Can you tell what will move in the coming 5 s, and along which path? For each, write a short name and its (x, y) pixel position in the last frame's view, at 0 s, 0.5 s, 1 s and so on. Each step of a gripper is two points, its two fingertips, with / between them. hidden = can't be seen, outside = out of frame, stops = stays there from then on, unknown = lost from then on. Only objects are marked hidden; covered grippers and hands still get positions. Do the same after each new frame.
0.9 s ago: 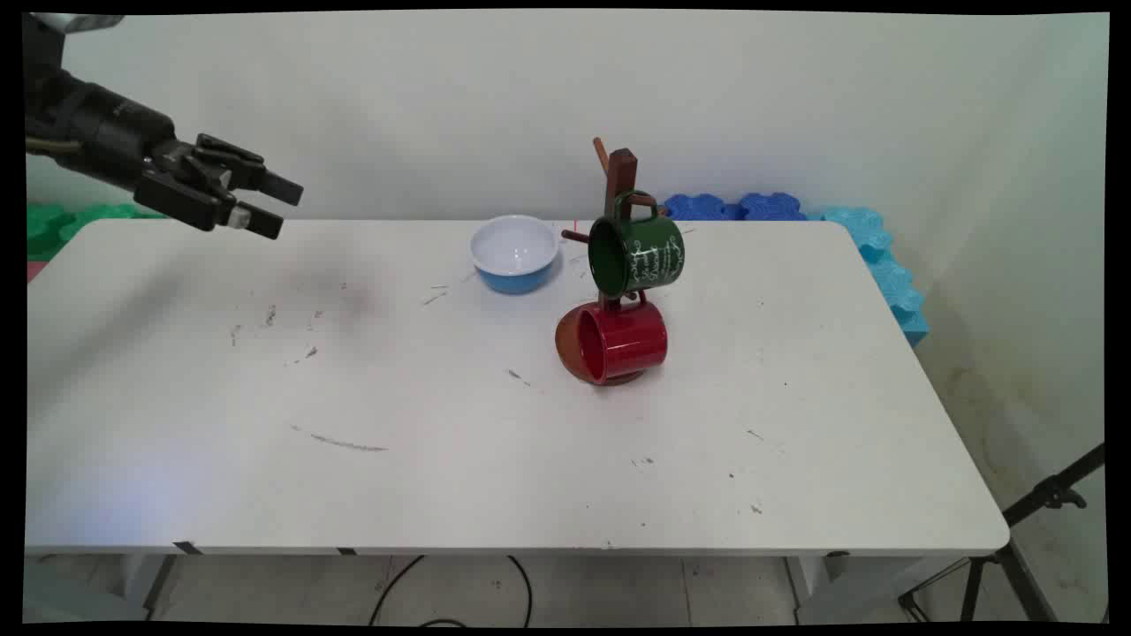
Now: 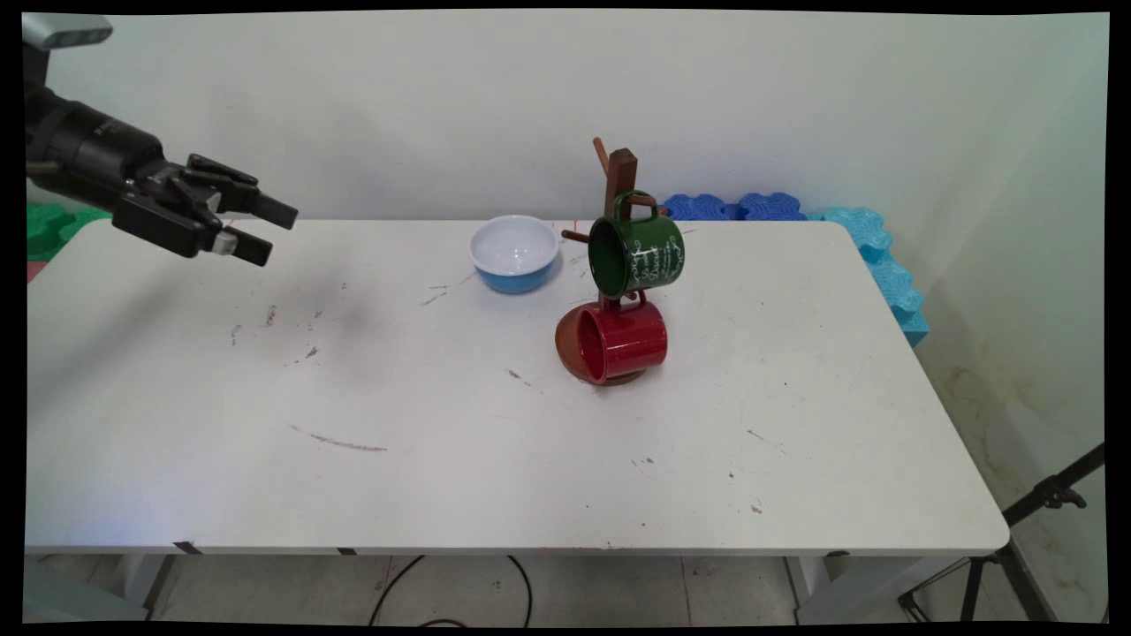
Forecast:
black robot gripper: (269, 254)/(295, 219) (317, 253)/(333, 219) (413, 254)/(410, 222) (518, 258)/(494, 228) (593, 261)/(561, 233) (639, 274)/(602, 244) (657, 281)/(618, 251) (669, 284)/(632, 256) (675, 283)/(642, 258) (672, 276)/(667, 269) (680, 277)/(675, 270)

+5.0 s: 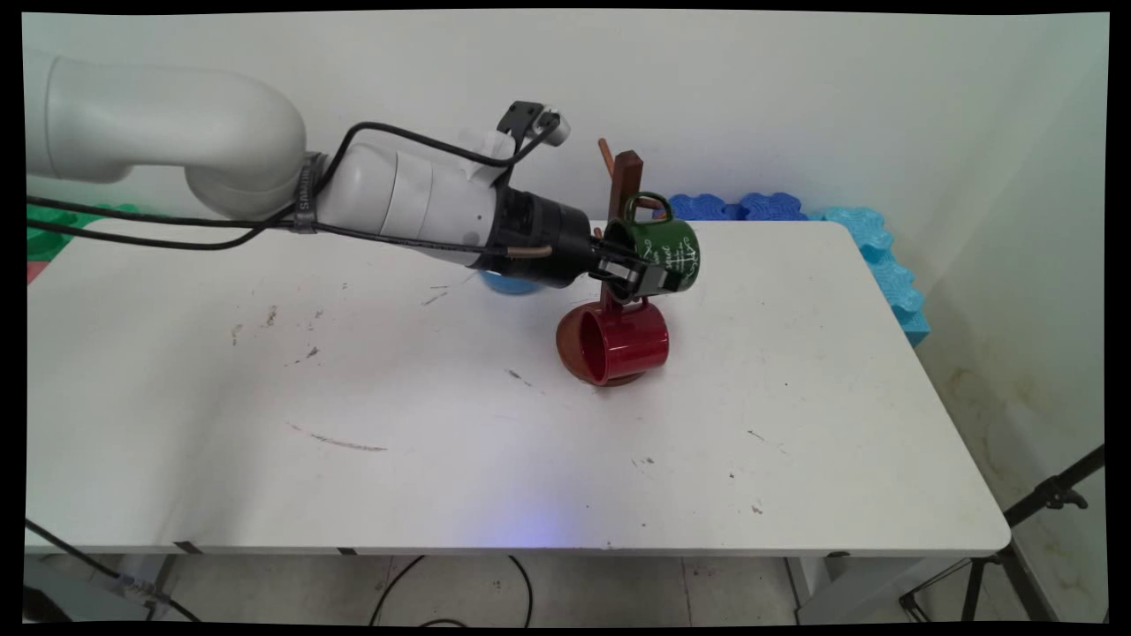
green mug with white lettering: (650, 251) (662, 254) (661, 265) (610, 288) (551, 290) (492, 291) (462, 292) (457, 294) (453, 296) (454, 306) (457, 313)
black robot gripper: (680, 277)/(675, 270) (690, 281)/(685, 274) (687, 291)/(682, 284) (628, 321)/(626, 313) (561, 324)/(560, 316) (493, 325)/(494, 317) (458, 324)/(459, 317) (451, 323)/(453, 316) (445, 323)/(447, 316) (447, 332)/(449, 325) (450, 340)/(452, 333)

